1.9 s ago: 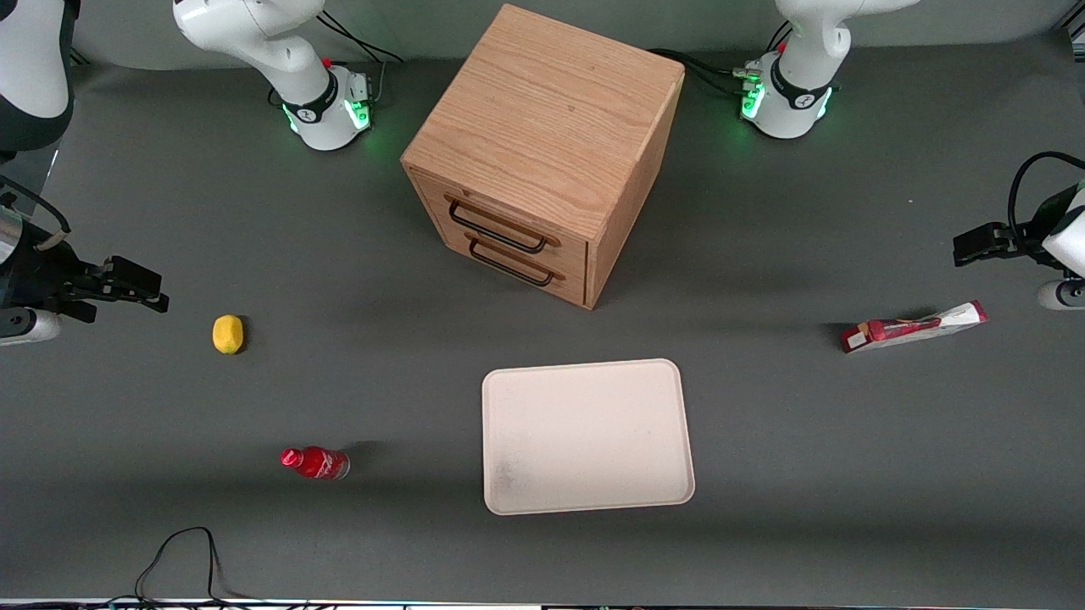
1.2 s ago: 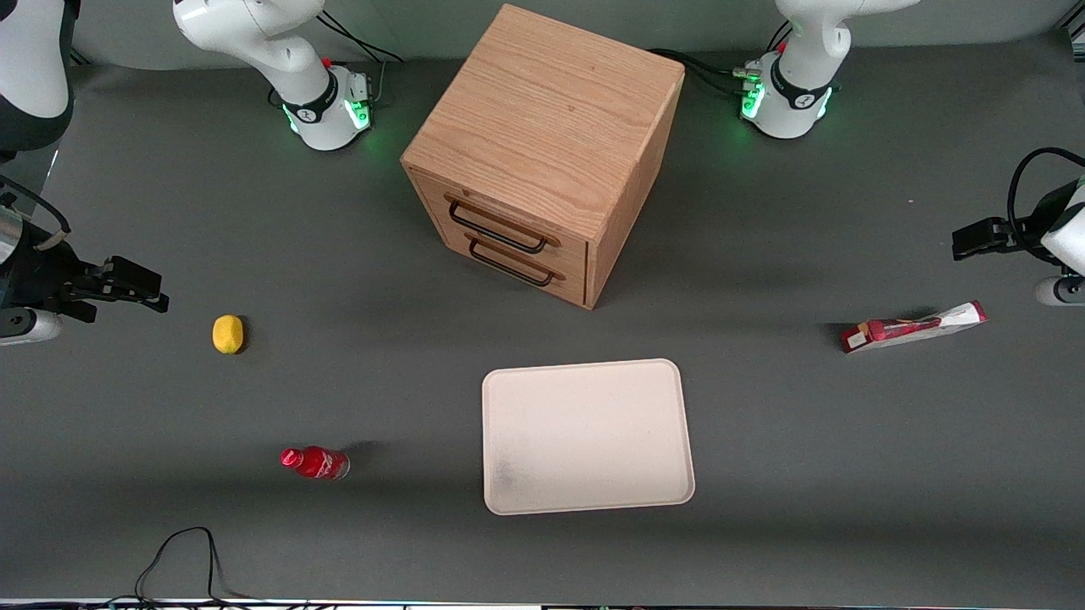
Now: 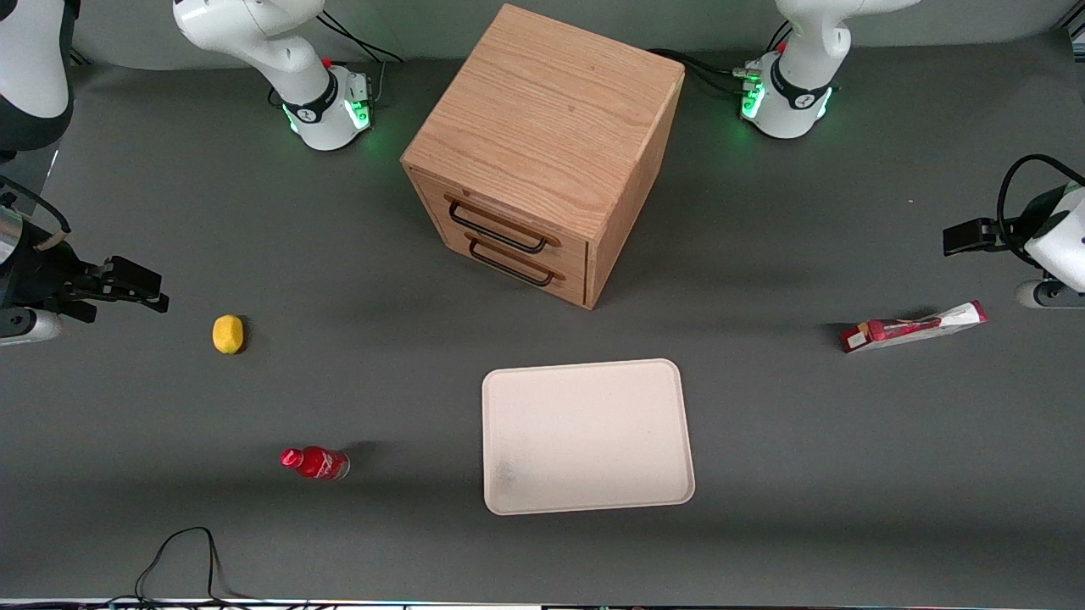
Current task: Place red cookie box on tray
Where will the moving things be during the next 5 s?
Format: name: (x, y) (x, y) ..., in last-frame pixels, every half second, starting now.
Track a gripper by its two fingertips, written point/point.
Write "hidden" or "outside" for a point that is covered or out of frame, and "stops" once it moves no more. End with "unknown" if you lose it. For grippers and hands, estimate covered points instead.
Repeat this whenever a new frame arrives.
gripper: (948, 249)/(1021, 248) (971, 243)/(1044, 269) (1028, 272)/(1073, 329) (1001, 261)/(1029, 320) (991, 267)/(1013, 324) (980, 284)/(1001, 339) (963, 292)/(978, 344) (946, 294)/(958, 342) (933, 295)/(944, 342) (921, 294)/(931, 339) (911, 299)/(918, 341)

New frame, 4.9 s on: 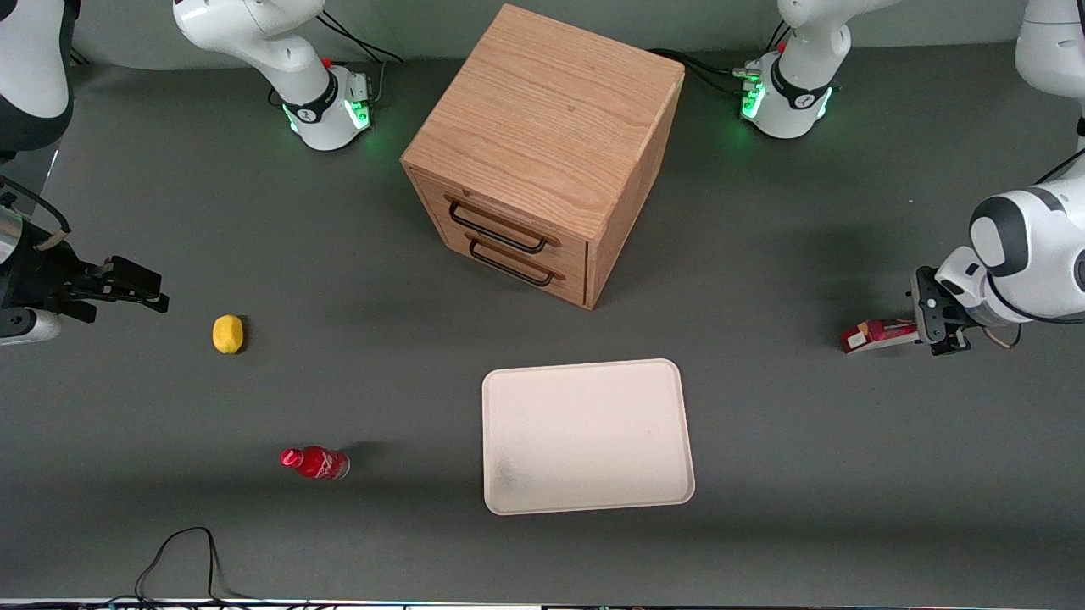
red cookie box: (914, 329) (915, 327) (916, 325) (928, 326) (967, 333) (994, 338) (993, 340) (955, 329) (866, 352) (754, 404) (708, 426)
gripper: (911, 297)/(919, 340) (909, 310)/(913, 333) (914, 319)/(914, 321) (930, 325)/(931, 327) (994, 332)/(994, 334) (1034, 328)/(1035, 330) (1014, 336)/(1016, 338) (969, 327)/(972, 328) (860, 342)/(863, 342) (742, 405)/(744, 405) (692, 431)/(694, 430)

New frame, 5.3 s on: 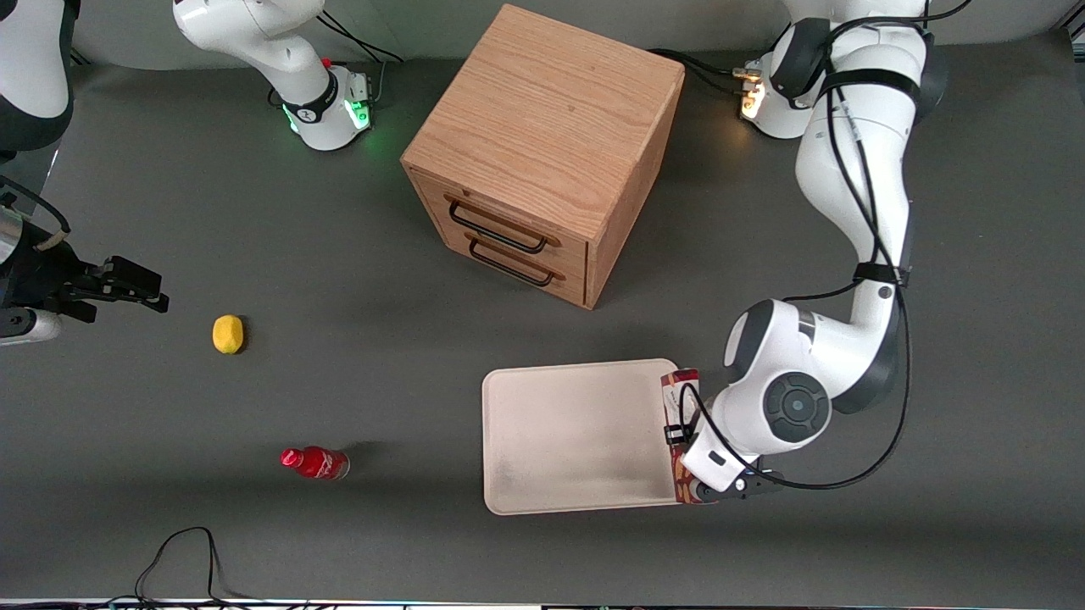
gripper: (686, 435)/(688, 435) (677, 442)/(679, 442) (672, 443)/(675, 442) (652, 443)/(691, 436) (650, 445)/(698, 436) (664, 434)/(716, 424) (720, 390)/(781, 381) (830, 334)/(897, 330) (943, 268)/(1014, 263) (947, 254)/(1020, 248) (958, 255)/(1031, 248)

